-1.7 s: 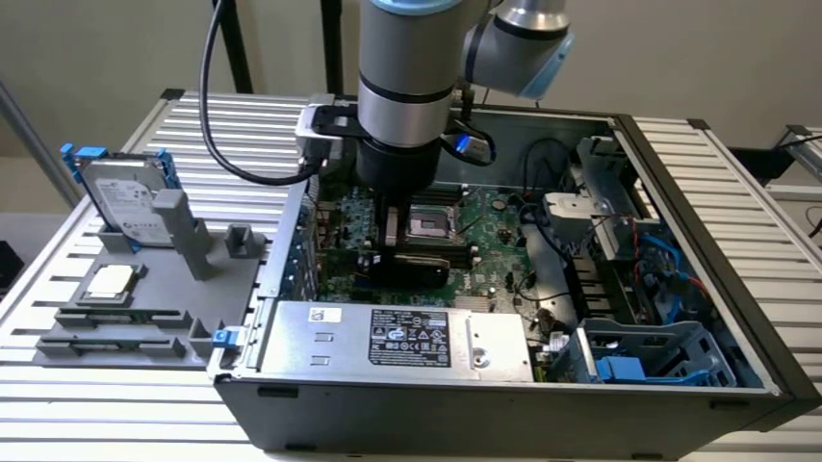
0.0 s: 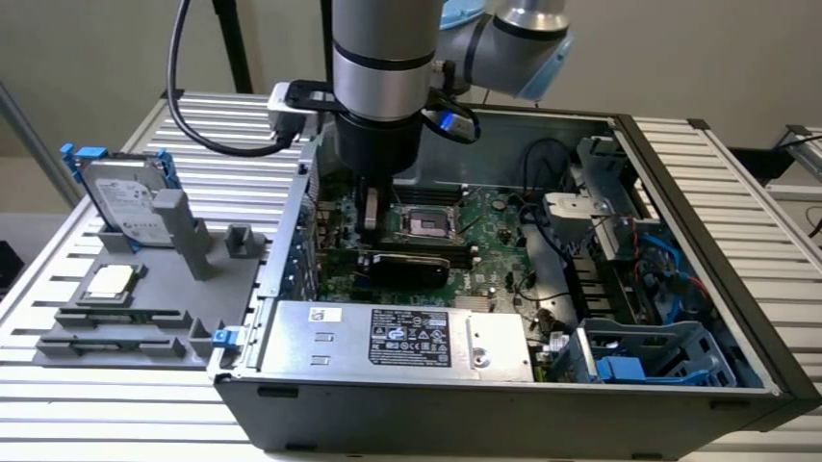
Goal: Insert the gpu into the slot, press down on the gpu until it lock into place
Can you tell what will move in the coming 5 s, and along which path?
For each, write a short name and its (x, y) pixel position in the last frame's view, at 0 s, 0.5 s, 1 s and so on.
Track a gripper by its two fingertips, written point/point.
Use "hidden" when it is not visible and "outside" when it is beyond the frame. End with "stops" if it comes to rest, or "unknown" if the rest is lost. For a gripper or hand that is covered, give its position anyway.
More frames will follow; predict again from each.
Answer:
gripper: (372, 237)/(372, 238) (365, 239)/(365, 240) (357, 240)/(357, 241) (347, 240)/(347, 241) (342, 240)/(342, 240) (336, 239)/(336, 239) (333, 237)/(333, 237) stops

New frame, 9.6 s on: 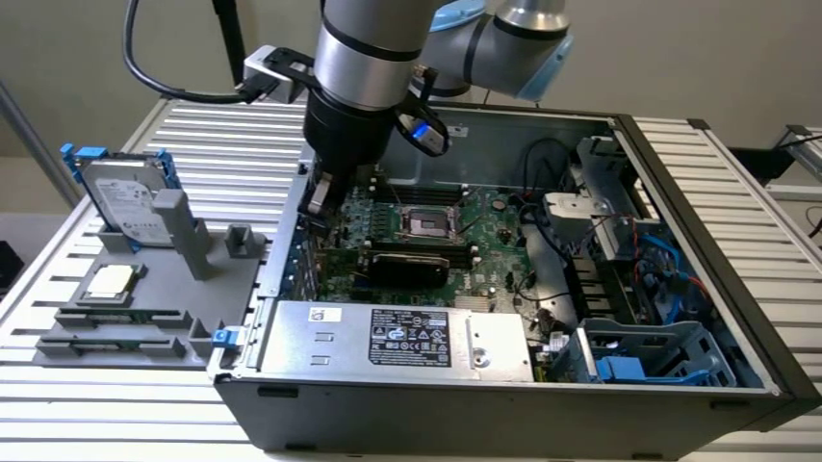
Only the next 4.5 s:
gripper: (322, 230)/(322, 230) (321, 229)/(321, 230) (320, 230)/(320, 230) (320, 230)/(320, 230) (321, 229)/(321, 229) (327, 226)/(327, 227) (343, 228)/(342, 228) (363, 230)/(363, 230) (383, 231)/(383, 231) (391, 231)/(391, 231)

